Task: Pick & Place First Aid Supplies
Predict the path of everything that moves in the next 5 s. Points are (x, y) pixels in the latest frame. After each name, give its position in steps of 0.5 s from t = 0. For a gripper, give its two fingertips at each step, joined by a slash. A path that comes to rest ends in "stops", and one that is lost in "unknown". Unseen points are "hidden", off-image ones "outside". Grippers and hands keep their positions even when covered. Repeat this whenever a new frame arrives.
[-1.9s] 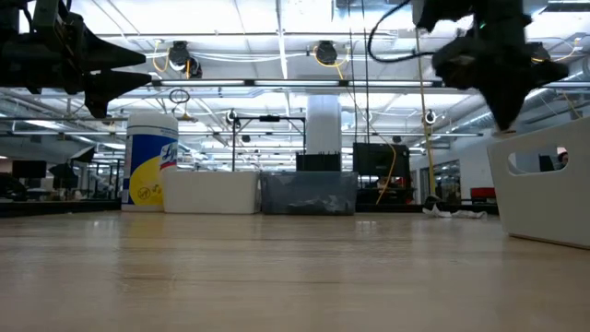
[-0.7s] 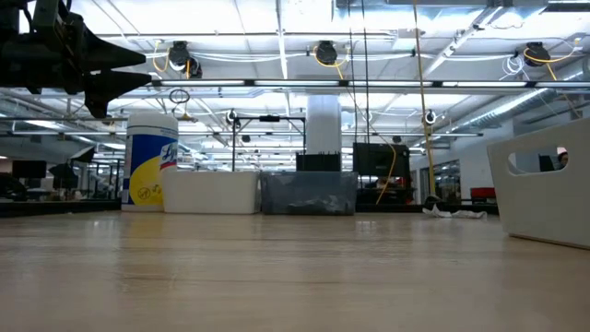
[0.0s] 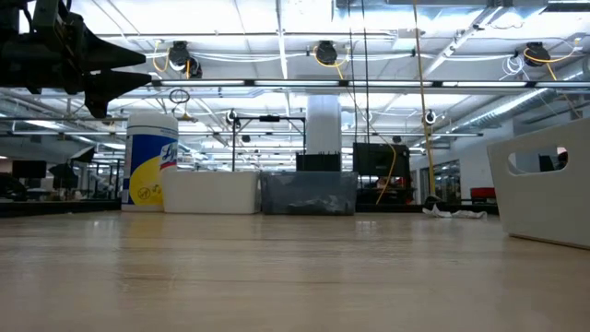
crumpled white wrapper: (437, 212) (437, 212) (437, 212) (437, 212) (437, 212) (437, 212) (437, 212) (437, 212) (437, 213) (429, 204) (442, 172)
robot's right gripper: outside outside outside (535, 41)/(565, 65) (428, 94)/(455, 107) (396, 141)/(421, 148) (417, 177)/(438, 180) (426, 203)/(444, 206) (432, 204)/(439, 205) (436, 203)/(436, 203) (448, 164)/(448, 164)

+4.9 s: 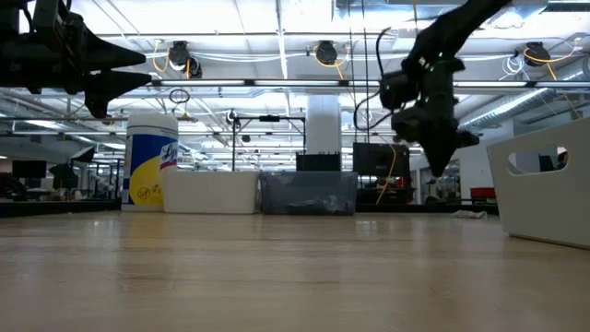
crumpled white wrapper: (433, 180) (476, 141) (513, 110) hidden hidden hidden hidden hidden hidden hidden hidden
robot's right gripper: (438, 174)/(438, 174) (483, 124)/(483, 124) (525, 101)/(525, 101) outside outside outside outside outside (538, 113)/(558, 110) (461, 155)/(479, 154) (456, 182)/(472, 181)

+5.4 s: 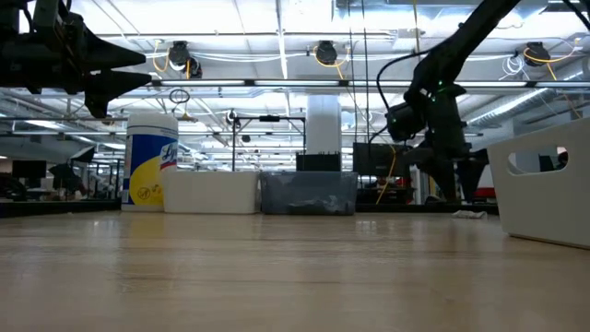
small white packet: (469, 215) (470, 214) (450, 199) (416, 175) (382, 150) (358, 161) (336, 172) (335, 192) (336, 198) stops
robot's right gripper: (458, 198)/(473, 196) (473, 212)/(481, 211) (473, 191)/(473, 191) (449, 151)/(449, 151) (392, 147)/(392, 147) (353, 154)/(353, 154) (344, 170)/(344, 170) (348, 189)/(348, 189) (336, 186)/(347, 189) (326, 151)/(337, 155) (355, 119)/(364, 124)

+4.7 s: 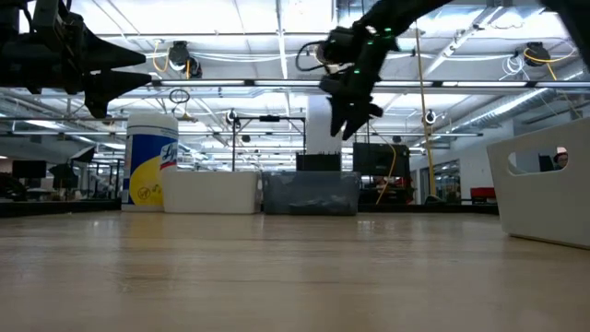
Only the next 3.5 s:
robot's right gripper: (331, 134)/(342, 138) (379, 112)/(387, 117) (429, 115)/(435, 120) (441, 137)/(447, 141) (444, 131)/(449, 134) (442, 116)/(448, 122) stops

